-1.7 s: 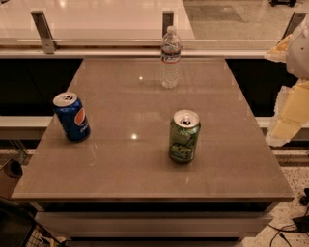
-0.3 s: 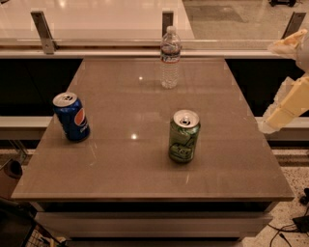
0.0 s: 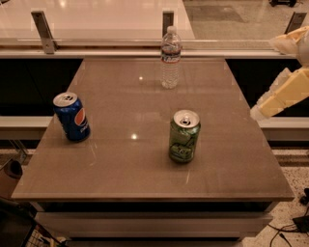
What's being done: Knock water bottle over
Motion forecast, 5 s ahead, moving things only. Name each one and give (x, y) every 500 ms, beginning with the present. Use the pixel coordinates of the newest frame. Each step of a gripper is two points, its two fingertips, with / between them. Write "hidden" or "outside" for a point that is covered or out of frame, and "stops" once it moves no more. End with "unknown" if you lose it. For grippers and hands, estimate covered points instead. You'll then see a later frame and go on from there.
robot gripper with yellow fingers: (254, 114)/(271, 42) (237, 94)/(267, 36) (225, 82)/(263, 34) (215, 74)/(258, 33) (205, 66)/(254, 32) (201, 66)/(248, 38) (197, 67)/(241, 43) (193, 68)/(234, 47) (190, 64)/(232, 44) (182, 60)/(225, 38) (174, 59)/(216, 36)

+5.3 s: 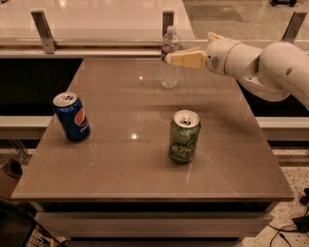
clear plastic water bottle: (170, 59) (170, 59) (170, 59) (170, 59) (170, 59) (169, 59) (166, 60) (165, 60) (164, 59) (170, 58) (177, 58)
robot gripper with yellow fingers: (168, 59)/(210, 36) (163, 59)/(203, 36) (158, 61)/(196, 39) (156, 62)/(192, 42) (155, 60)/(187, 43) (155, 57)/(177, 44) (157, 53)/(163, 45) (156, 52)/(161, 45) (155, 52)/(161, 45) (162, 50)/(167, 43) (168, 50)/(172, 42)

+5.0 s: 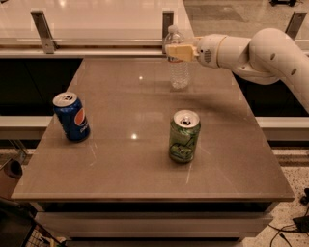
clear plastic water bottle: (177, 58) (187, 59) (195, 57) (195, 54) (189, 55) (178, 63) (168, 69) (161, 70) (156, 71) (155, 73) (153, 78)
robot gripper with yellow fingers: (168, 50)/(172, 42) (176, 50)/(180, 43) (183, 49)/(186, 41) (182, 47)/(185, 40) (174, 49)/(177, 42) (162, 58)/(165, 50) (150, 65)/(153, 57) (142, 68)/(145, 59) (137, 69)/(141, 61) (136, 72)/(139, 64) (134, 79)/(138, 69)

